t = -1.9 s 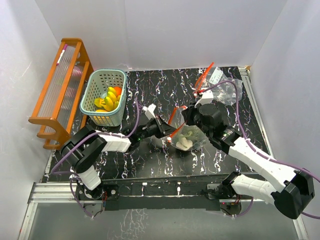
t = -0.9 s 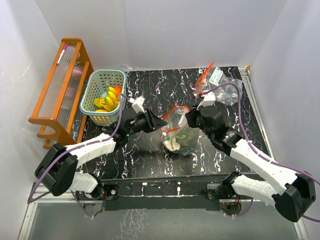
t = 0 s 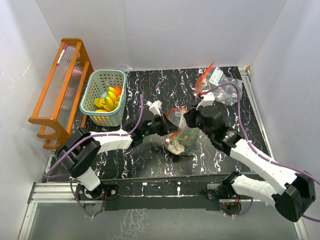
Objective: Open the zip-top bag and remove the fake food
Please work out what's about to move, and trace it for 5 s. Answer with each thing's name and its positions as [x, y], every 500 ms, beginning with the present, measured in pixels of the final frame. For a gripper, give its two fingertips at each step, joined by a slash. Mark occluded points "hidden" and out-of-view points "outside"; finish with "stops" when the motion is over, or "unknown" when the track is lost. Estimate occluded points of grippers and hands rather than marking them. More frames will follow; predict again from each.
clear zip-top bag with orange zipper: [182, 132] [174, 130] [162, 124] [156, 126] [153, 128] [156, 131] [157, 131] [157, 132] [157, 131] [180, 120] [183, 120]
green netted melon with stem: [187, 137] [177, 132] [164, 120] [162, 122] [154, 111] [121, 84] [106, 75] [102, 83] [102, 85] stops
cream-white fake mushroom: [177, 147] [165, 142] [151, 134] [150, 138] [150, 139] [155, 141] [156, 142] [155, 142] [156, 141] [185, 130] [187, 130]
long green chili pepper: [182, 149] [174, 149] [148, 131] [146, 135] [145, 138] [149, 140] [150, 141] [149, 141] [150, 141] [177, 129] [179, 129]
robot's left gripper: [178, 129]/[179, 129] [168, 115]/[169, 115] [157, 101]/[158, 101] [172, 103]/[173, 103] [170, 85]/[171, 85] [119, 55]/[119, 55] [89, 59]/[89, 58] [91, 63]/[91, 60] [112, 66]/[116, 60] [153, 79]/[157, 78] [170, 119]/[175, 120]
robot's right gripper: [184, 114]/[185, 114] [187, 114]/[188, 114] [186, 117]/[187, 117] [172, 116]/[173, 115] [173, 117]/[174, 117] [179, 119]/[180, 119] [181, 122]/[182, 122] [180, 123]/[181, 123] [179, 119]/[180, 119] [188, 104]/[189, 104] [179, 114]/[180, 114]

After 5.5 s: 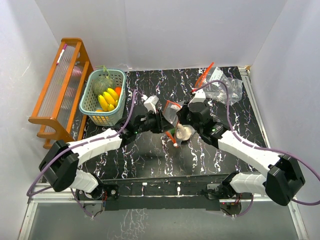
clear zip-top bag with orange zipper: [180, 124] [182, 124] [184, 123] [186, 122] [186, 122] [185, 124] [186, 125] [186, 126] [178, 129] [168, 133] [166, 136]
cream-white fake mushroom: [183, 132] [185, 132] [187, 131] [190, 131] [191, 131] [190, 132] [189, 133] [187, 135] [175, 134] [170, 125] [172, 118]
long green chili pepper: [175, 131] hidden hidden hidden hidden hidden hidden hidden [169, 140] [162, 143] [162, 144]
robot's left gripper: [171, 126]/[174, 126] [174, 124]/[178, 122] [177, 129]/[185, 127] [185, 130]/[187, 130] [185, 131]/[188, 131] [184, 125]/[194, 126] [190, 124]/[195, 125] [188, 128]/[189, 129] [175, 127]/[176, 127] [169, 117]/[170, 118] [176, 111]/[177, 111]
robot's right gripper: [177, 112]/[179, 112] [177, 112]/[178, 112] [177, 112]/[178, 112] [176, 114]/[177, 114] [178, 113]/[179, 113] [177, 114]/[178, 114] [176, 116]/[177, 116] [177, 116]/[178, 116] [187, 114]/[188, 114] [185, 116]/[186, 116] [179, 119]/[180, 119]

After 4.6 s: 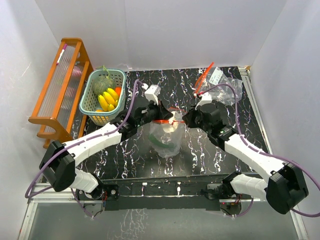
clear zip-top bag with orange zipper: [166, 134] [167, 135] [173, 133] [180, 134] [186, 134] [184, 134] [183, 134] [184, 134] [185, 133] stops
cream-white fake mushroom: [170, 124] [172, 118] [152, 110] [118, 99] [93, 95] hidden hidden hidden hidden [96, 109] [96, 109]
long green chili pepper: [160, 143] [164, 143] [173, 139] [183, 137] [190, 136] stops
robot's left gripper: [171, 114]/[172, 114] [175, 110]/[176, 110] [171, 102]/[173, 102] [122, 76]/[123, 75] [87, 91]/[88, 90] [81, 91]/[89, 83] [121, 92]/[129, 88] [155, 132]/[161, 132] [150, 133]/[155, 132] [164, 147]/[169, 146] [170, 145]/[175, 145]
robot's right gripper: [183, 117]/[184, 117] [180, 119]/[181, 118] [178, 115]/[179, 115] [179, 119]/[180, 118] [180, 119]/[181, 119] [180, 119]/[181, 119] [174, 111]/[184, 109] [202, 108]/[216, 111] [204, 120]/[205, 121] [205, 117]/[206, 117] [205, 117]/[206, 118]

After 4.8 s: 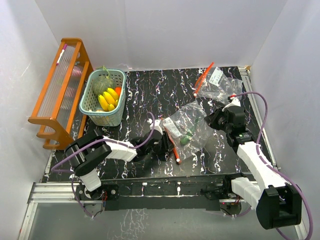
clear zip-top bag with orange zipper: [186, 131] [186, 131] [187, 132] [188, 132] [190, 133] [194, 137] [194, 137] [191, 129] [197, 118] stops
long green chili pepper: [189, 136] [187, 136] [187, 138] [188, 140] [190, 137] [195, 137] [190, 140] hidden [146, 86] [110, 80] [116, 84]
robot's left gripper: [170, 145]/[174, 145] [175, 143]/[175, 143] [175, 140]/[175, 140] [180, 135]/[184, 134] [183, 138]/[190, 140] [190, 141]/[197, 146] [187, 143]/[191, 145] [168, 135]/[172, 137] [142, 99]/[147, 99] [108, 92]/[112, 89] [114, 96]/[118, 94]
robot's right gripper: [205, 117]/[206, 118] [205, 119]/[205, 119] [203, 123]/[204, 124] [202, 123]/[203, 124] [202, 124]/[203, 124] [202, 128]/[203, 129] [204, 127]/[205, 127] [210, 121]/[211, 121] [219, 114]/[220, 115] stops

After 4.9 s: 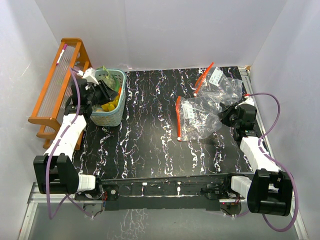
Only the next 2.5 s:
clear zip-top bag with orange zipper: [198, 119] [198, 119] [202, 117] [214, 115] [217, 114] [217, 114]
long green chili pepper: [116, 84] [114, 86] [115, 92] [117, 95] stops
robot's left gripper: [113, 95]/[117, 93] [109, 103]/[121, 98] [102, 96]/[114, 91] [114, 101]/[130, 98] [112, 108]/[129, 106] [111, 109]/[128, 107]
robot's right gripper: [219, 113]/[220, 114] [219, 114]/[220, 115] [220, 114]/[221, 114] [232, 98]/[246, 107] [225, 102]/[240, 109] [223, 101]/[238, 107]

